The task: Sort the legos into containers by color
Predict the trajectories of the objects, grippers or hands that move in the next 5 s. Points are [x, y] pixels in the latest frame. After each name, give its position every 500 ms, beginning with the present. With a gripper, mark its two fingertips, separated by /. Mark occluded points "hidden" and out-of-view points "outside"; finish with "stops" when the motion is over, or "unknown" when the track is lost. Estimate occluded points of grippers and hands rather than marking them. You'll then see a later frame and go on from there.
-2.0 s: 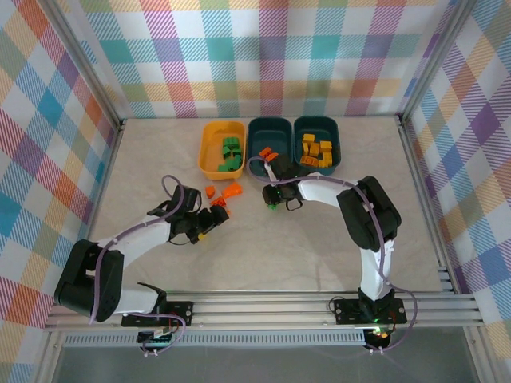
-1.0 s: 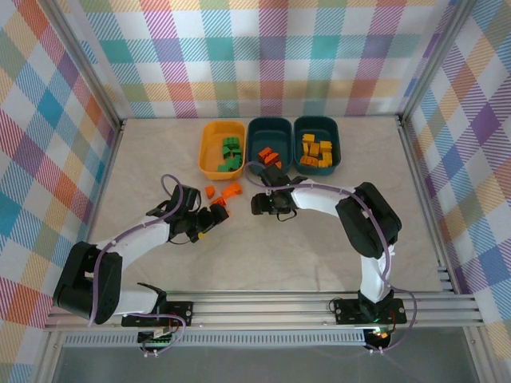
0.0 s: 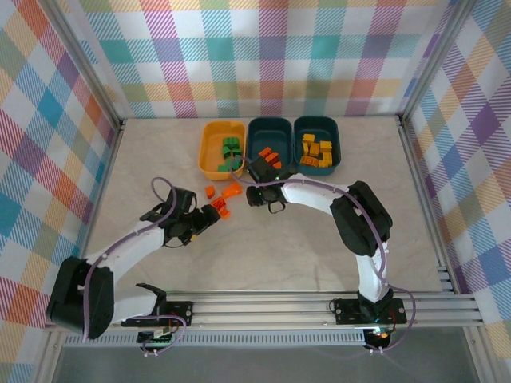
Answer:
small orange square lego: [224, 213] [224, 213] [224, 213] [224, 213] [224, 213] [231, 213] [235, 212] stops
robot's left gripper: [196, 232]/[215, 218] [187, 240]/[205, 225] [198, 232]/[217, 220] [211, 223]/[228, 212] [214, 221]/[224, 212] [223, 214]/[231, 209] [230, 208]/[238, 203] [256, 160]/[263, 155] [228, 192]/[243, 188] [225, 185]/[243, 188] [227, 189]/[242, 193]
robot's right gripper: [252, 198]/[262, 195] [221, 153]/[233, 151] [233, 160]/[250, 156] [273, 208]/[291, 202] [277, 207]/[294, 203] [277, 206]/[294, 202] [281, 203]/[299, 200] [304, 201]/[321, 204] stops

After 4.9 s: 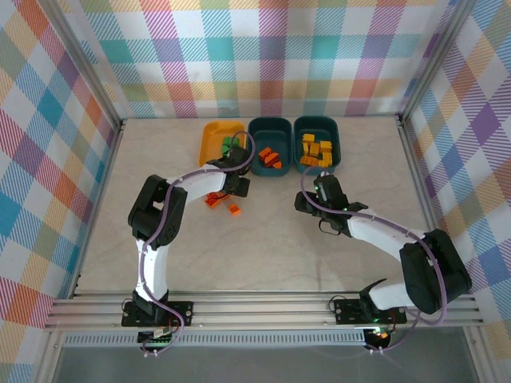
orange sloped lego: hidden [234, 201] [245, 195] hidden [272, 157] stops
robot's left gripper: [225, 185]/[241, 189] [236, 192]/[244, 194] [257, 160]/[265, 161] [267, 152]/[281, 153] [239, 151]/[264, 150] [221, 217]/[239, 213] [230, 213]/[242, 211] [231, 209]/[240, 208] [264, 153]/[274, 152] [261, 149]/[276, 147] [214, 179]/[237, 175]

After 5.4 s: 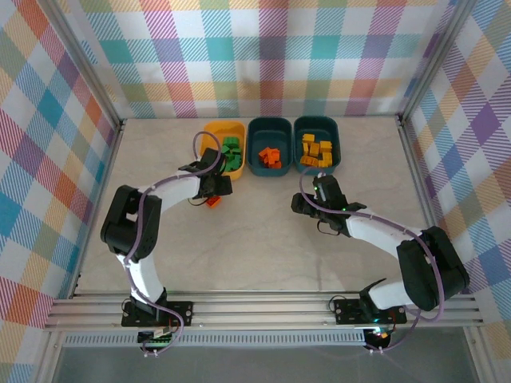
orange lego brick: [213, 200] [219, 203] [228, 207] hidden hidden [259, 163] stops
small orange wedge lego: hidden hidden hidden [216, 191] [216, 191] [216, 191] [216, 191] [219, 192] [233, 189] hidden [283, 164]
robot's left gripper: [202, 191]/[224, 187] [214, 199]/[233, 197] [224, 202]/[235, 201] [245, 192]/[253, 192] [264, 149]/[272, 148] [258, 156]/[276, 154] [220, 173]/[242, 172] [212, 188]/[230, 186] [219, 189]/[227, 188] [263, 149]/[270, 149] [265, 149]/[281, 147]

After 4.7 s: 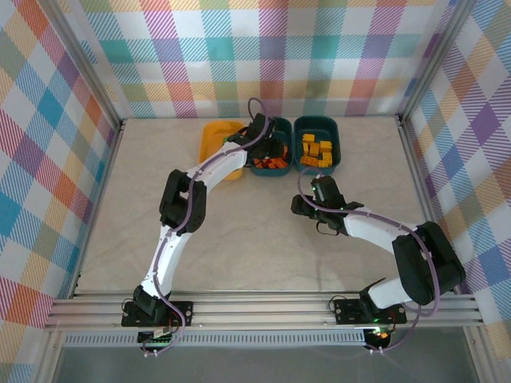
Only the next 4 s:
robot's left gripper: [268, 149]/[278, 148] [251, 150]/[270, 150] [165, 196]/[193, 184] [161, 199]/[191, 198] [161, 190]/[188, 188] stops
robot's right gripper: [296, 203]/[314, 207] [298, 202]/[317, 205] [309, 195]/[333, 199] [316, 193]/[344, 194] [326, 192]/[356, 191] [325, 190]/[353, 185] [344, 179]/[371, 181] [338, 183]/[364, 183] [337, 183]/[363, 183]

